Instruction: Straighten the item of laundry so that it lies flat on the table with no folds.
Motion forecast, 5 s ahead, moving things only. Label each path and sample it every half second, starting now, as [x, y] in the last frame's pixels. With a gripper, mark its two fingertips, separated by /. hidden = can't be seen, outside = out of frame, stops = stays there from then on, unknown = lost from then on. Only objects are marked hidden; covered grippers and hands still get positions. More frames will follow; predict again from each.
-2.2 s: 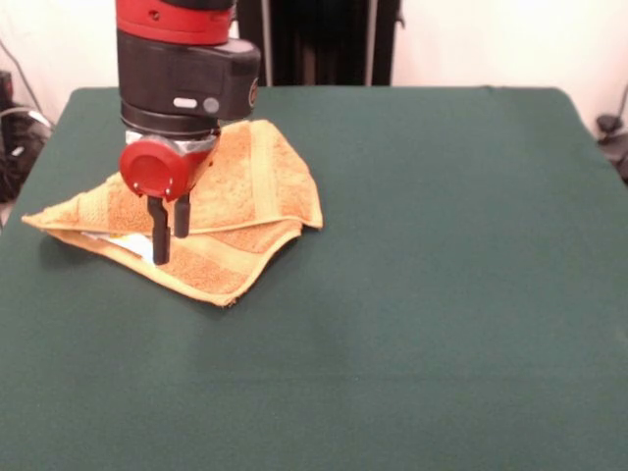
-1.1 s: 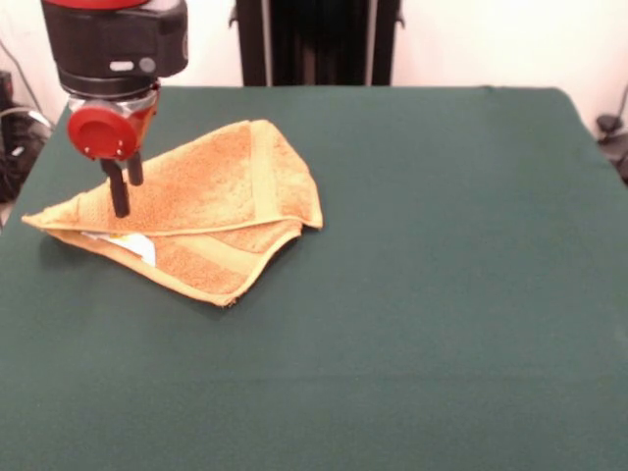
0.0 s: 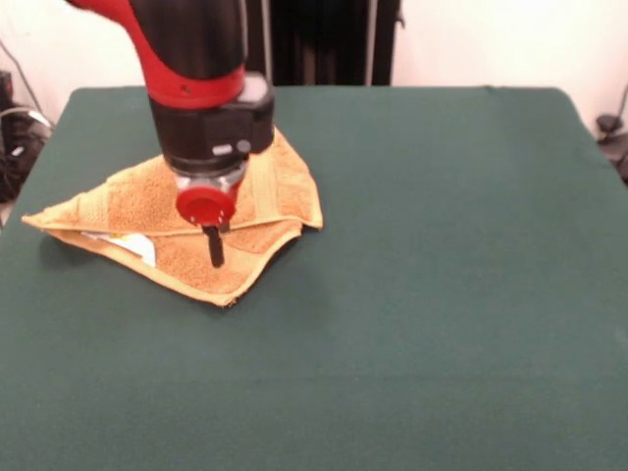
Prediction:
gripper: [220, 260]/[225, 235] [223, 284]/[228, 257] [222, 287]/[228, 260] [222, 287]/[228, 260] [222, 287]/[229, 260] [222, 289]/[228, 261] [222, 291]/[228, 263] [233, 291]/[238, 263] [256, 289]/[259, 261] [231, 279]/[236, 250] [197, 287]/[206, 259]

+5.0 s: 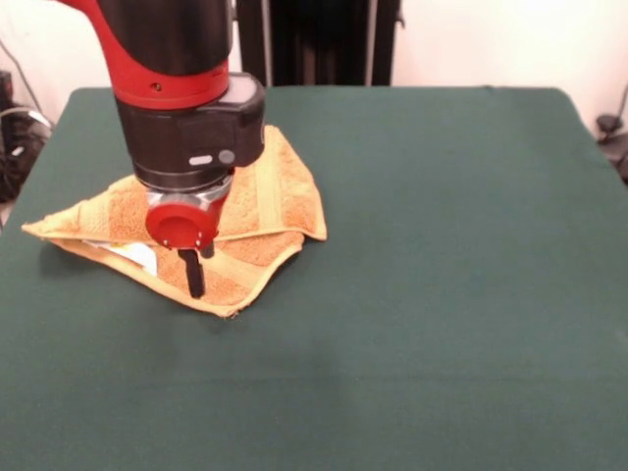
orange towel: [197, 225] [197, 225] [197, 225] [196, 225] [196, 227] [196, 231] [196, 232] [196, 234] stops
gripper: [197, 286]/[206, 257] [223, 312]/[231, 282] [233, 326]/[241, 296] [232, 329]/[240, 298] [234, 319]/[238, 304] [235, 315]/[235, 315] [235, 317]/[235, 317] [235, 320]/[235, 320] [235, 323]/[235, 323] stops

